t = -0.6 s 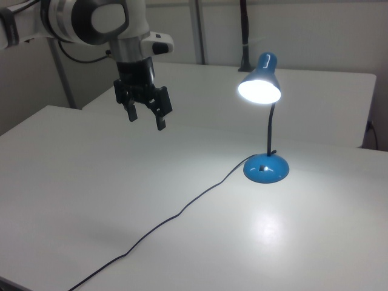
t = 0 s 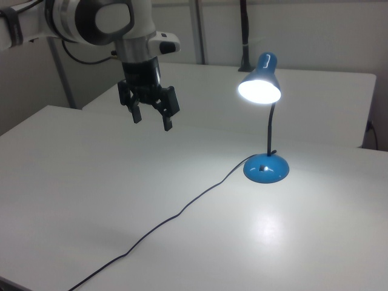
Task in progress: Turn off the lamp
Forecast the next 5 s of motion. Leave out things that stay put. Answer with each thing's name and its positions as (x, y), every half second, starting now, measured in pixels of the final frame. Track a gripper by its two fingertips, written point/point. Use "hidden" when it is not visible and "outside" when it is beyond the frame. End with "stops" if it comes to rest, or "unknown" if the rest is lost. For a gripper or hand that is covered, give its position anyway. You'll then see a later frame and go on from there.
gripper: (169, 128)/(141, 122) (176, 131)/(164, 129) (215, 139)/(215, 139) (249, 159)/(248, 159) (256, 162)/(256, 162) (260, 165)/(260, 165) (261, 170)/(261, 170) (261, 170)/(261, 170) (261, 171)/(261, 171) (261, 170)/(260, 170) (216, 145)/(215, 144)

